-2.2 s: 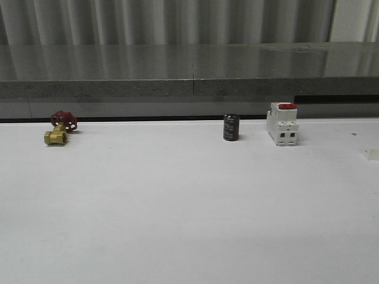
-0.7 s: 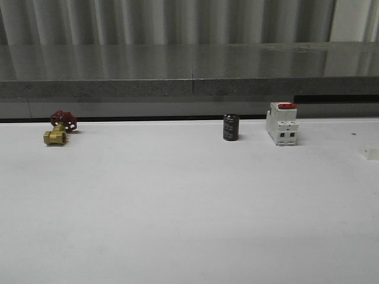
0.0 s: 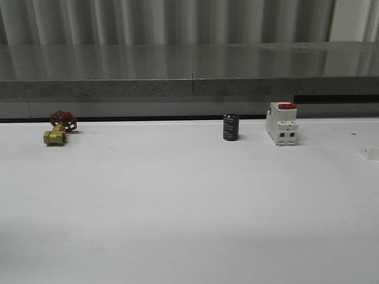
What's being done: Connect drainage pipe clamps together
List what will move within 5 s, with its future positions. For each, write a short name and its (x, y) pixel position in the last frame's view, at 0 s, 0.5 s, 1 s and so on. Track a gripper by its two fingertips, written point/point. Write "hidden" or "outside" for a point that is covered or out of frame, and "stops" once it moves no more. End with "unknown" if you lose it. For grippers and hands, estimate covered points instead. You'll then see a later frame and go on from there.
white half-ring pipe clamp: hidden hidden hidden hidden hidden hidden (41, 121) (66, 137) (96, 158) (121, 175) (121, 175)
robot's left gripper: outside outside outside outside outside outside outside (92, 141)/(102, 140) (98, 159)/(107, 158) (93, 160)/(113, 159) (82, 119)/(109, 120)

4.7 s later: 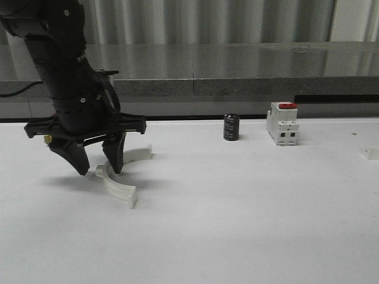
robot's left gripper: (89, 159)/(115, 158) (56, 50)/(84, 52) outside stops

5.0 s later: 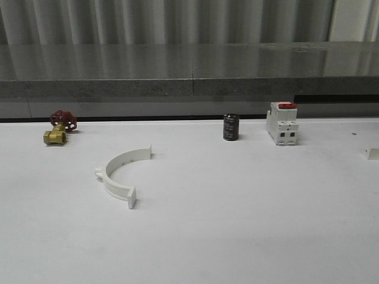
white half-ring pipe clamp: (372, 153) (369, 151) (350, 140) (264, 143) (207, 151) (182, 162) (174, 169) (169, 172) (169, 174) stops
robot's right gripper: outside outside outside (275, 125)/(289, 127) (216, 155)/(230, 156) (194, 159)/(207, 160) (189, 167)/(202, 168) (186, 169)/(199, 170) (184, 168)/(197, 170) (183, 173)/(196, 175) (181, 175)/(193, 177)

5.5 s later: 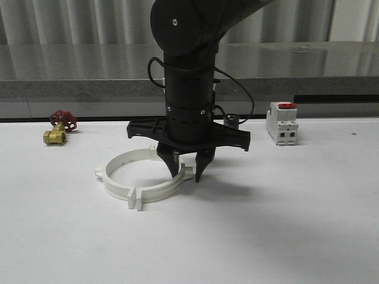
robot's right gripper: (178, 176)/(196, 179) (170, 163)/(198, 167) (202, 66)/(232, 68) outside outside stops

